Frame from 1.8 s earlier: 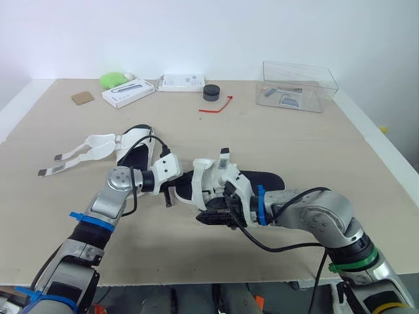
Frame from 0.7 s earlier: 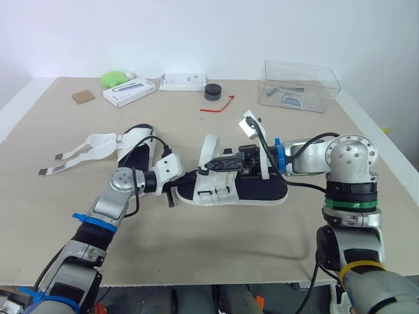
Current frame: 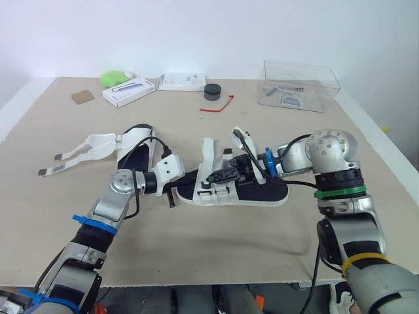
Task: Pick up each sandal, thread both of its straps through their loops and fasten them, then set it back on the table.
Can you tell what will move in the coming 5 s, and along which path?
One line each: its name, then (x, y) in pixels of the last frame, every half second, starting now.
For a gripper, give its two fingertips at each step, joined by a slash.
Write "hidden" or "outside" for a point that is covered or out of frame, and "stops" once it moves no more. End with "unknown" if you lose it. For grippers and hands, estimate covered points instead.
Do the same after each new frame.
right gripper: (206, 179)/(208, 180) (205, 184)/(207, 185) (204, 187)/(206, 187) (203, 189)/(205, 188) (203, 192)/(205, 191) (204, 194)/(206, 193) (206, 196)/(208, 194) (203, 189)/(205, 188) (201, 183)/(203, 182) (202, 183)/(204, 182) (203, 192)/(205, 191)

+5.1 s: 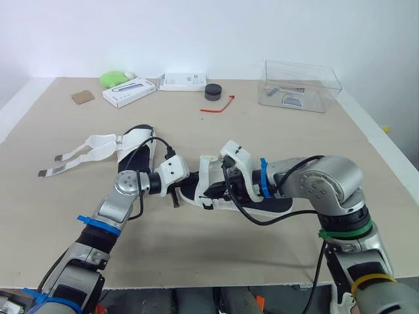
right gripper: (204, 194)/(206, 192) (207, 199)/(215, 175) (200, 180)/(212, 169) (197, 176)/(199, 176) (201, 192)/(204, 189) (201, 206)/(209, 197) (200, 220)/(213, 204) (203, 207)/(206, 206) (213, 225)/(215, 222) (218, 222)/(214, 194) (216, 219)/(204, 190)

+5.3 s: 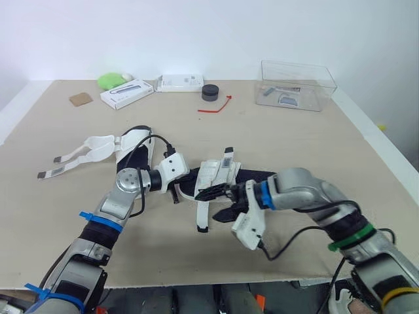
white and black sandal: (231, 183) (231, 183) (230, 182) (231, 178) (232, 174) (233, 171) (233, 171) (233, 171) (233, 172) (228, 174) (219, 176)
left gripper: (206, 173)/(206, 175) (206, 173)/(206, 175) (203, 170)/(203, 173) (202, 170)/(203, 172) (204, 172)/(205, 175) (206, 174)/(206, 177) (206, 174)/(206, 177) (206, 174)/(206, 177) (204, 176)/(204, 178) (197, 175)/(199, 183) (187, 171)/(192, 190)
right gripper: (212, 218)/(194, 198) (197, 214)/(188, 203) (188, 188)/(187, 185) (192, 167)/(192, 165) (202, 159)/(203, 157) (204, 147)/(211, 140) (196, 137)/(210, 122) (198, 149)/(202, 144) (231, 150)/(237, 136) (242, 154)/(248, 131) (229, 164)/(229, 141)

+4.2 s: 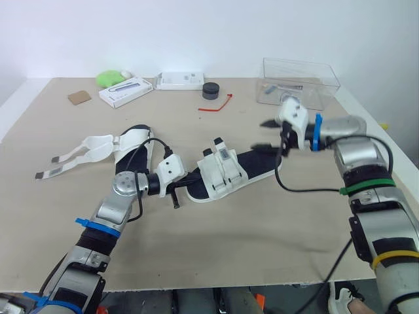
white and black sandal: (233, 172) (224, 175) (215, 178) (209, 180) (209, 183) (238, 171) (275, 156) (285, 145) (280, 144) stops
left gripper: (202, 177)/(203, 179) (193, 173)/(196, 186) (184, 170)/(189, 192) (176, 166)/(183, 194) (172, 160)/(181, 187) (176, 159)/(186, 186) (182, 158)/(192, 186) (185, 159)/(195, 186) (185, 161)/(195, 188) (173, 145)/(190, 166) (148, 145)/(172, 157)
right gripper: (251, 147)/(260, 124) (237, 158)/(241, 135) (223, 169)/(221, 145) (214, 172)/(210, 154) (211, 164)/(211, 159) (238, 155)/(239, 152) (273, 145)/(275, 143) (284, 139)/(291, 135) (264, 156)/(278, 141) (224, 188)/(226, 156) (217, 184)/(218, 153)

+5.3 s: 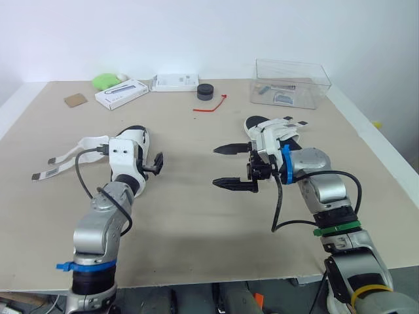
white and black sandal: (128, 158) (139, 164) (150, 170) (161, 177) (169, 185) (178, 193) (183, 198) stops
left gripper: (133, 145)/(161, 152) (148, 157)/(167, 163) (164, 169)/(174, 173) (177, 181)/(179, 184) (180, 194)/(182, 198) (183, 208)/(184, 212) (183, 213)/(185, 224) (177, 203)/(183, 235) (160, 191)/(164, 217) (166, 179)/(173, 197) (162, 171)/(170, 188)
right gripper: (212, 182)/(213, 150) (212, 181)/(213, 150) (211, 181)/(213, 150) (211, 181)/(213, 150) (213, 183)/(215, 152) (214, 184)/(217, 153) (215, 185)/(218, 154) (215, 185)/(218, 154) (222, 199)/(225, 181) (213, 200)/(215, 198) (216, 206)/(217, 203)

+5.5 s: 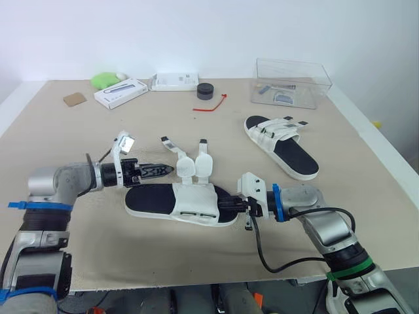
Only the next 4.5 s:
left gripper: (169, 168)/(174, 169) (180, 162)/(189, 158) (184, 157)/(194, 151) (187, 150)/(196, 145) (189, 146)/(198, 141) (191, 147)/(192, 146) (197, 165)/(197, 168) (191, 159)/(192, 164) (180, 159)/(182, 174) (168, 158)/(172, 184)

